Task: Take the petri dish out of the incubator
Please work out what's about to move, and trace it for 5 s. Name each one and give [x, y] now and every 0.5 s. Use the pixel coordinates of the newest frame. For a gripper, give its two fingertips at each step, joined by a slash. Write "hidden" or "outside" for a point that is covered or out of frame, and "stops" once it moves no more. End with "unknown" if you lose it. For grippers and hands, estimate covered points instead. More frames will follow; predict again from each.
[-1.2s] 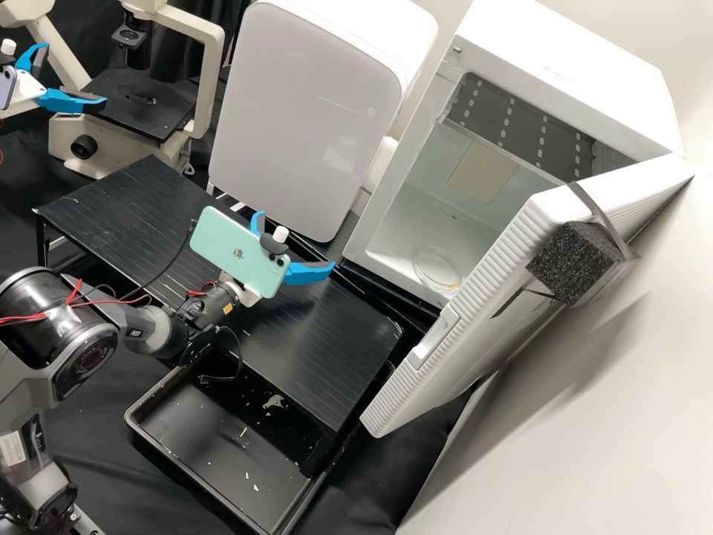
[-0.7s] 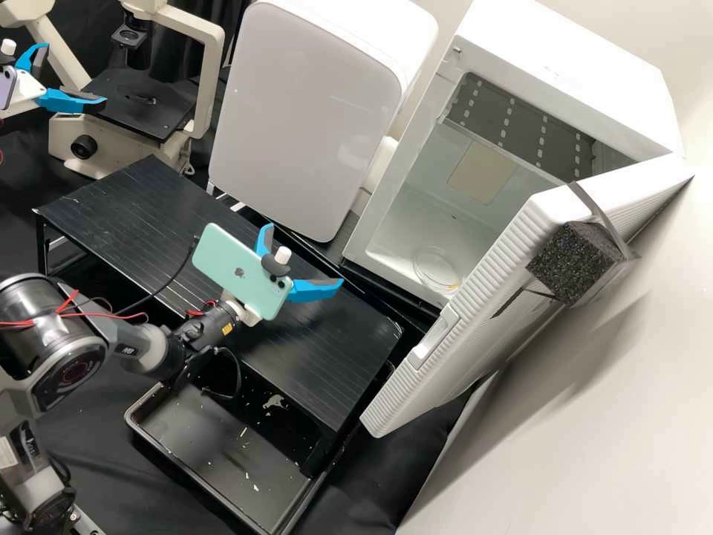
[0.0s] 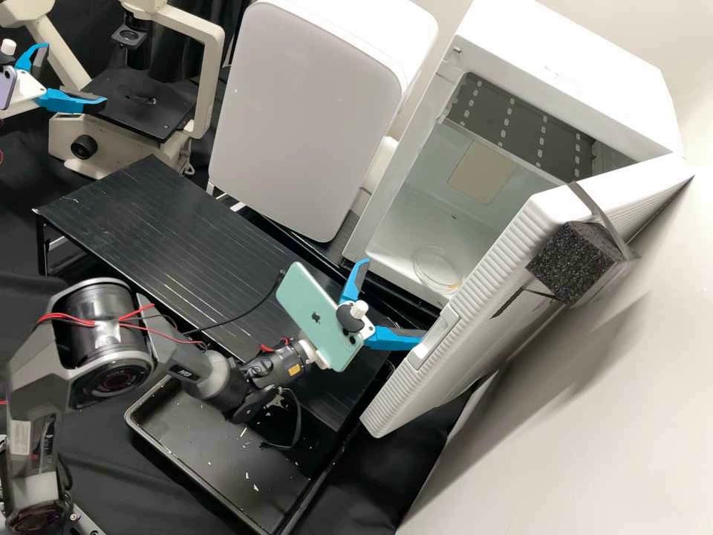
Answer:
clear petri dish: [438, 269] [438, 269] [438, 269] [438, 269] [438, 269] [438, 269] [438, 269] [439, 267] [423, 293] [373, 285] [263, 263]
right gripper: [369, 259]/[433, 337] [399, 252]/[452, 321] [411, 248]/[461, 311] [411, 242]/[465, 302] [410, 237]/[465, 295] [414, 236]/[466, 289] [421, 240]/[465, 281] [422, 240]/[466, 280] [412, 260]/[451, 310] [358, 254]/[403, 303] [239, 235]/[296, 271]

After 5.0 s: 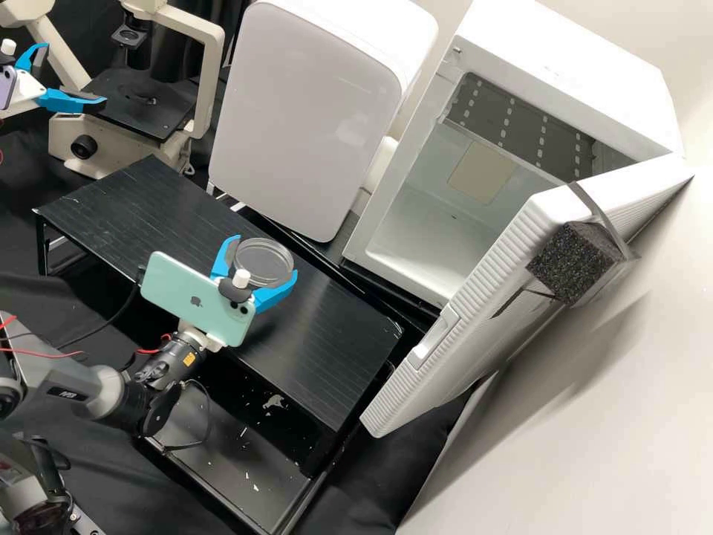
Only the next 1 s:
clear petri dish: [263, 263] [236, 273] [235, 274]
right gripper: [239, 235]/[296, 271] [211, 247]/[270, 276] [208, 247]/[271, 279]

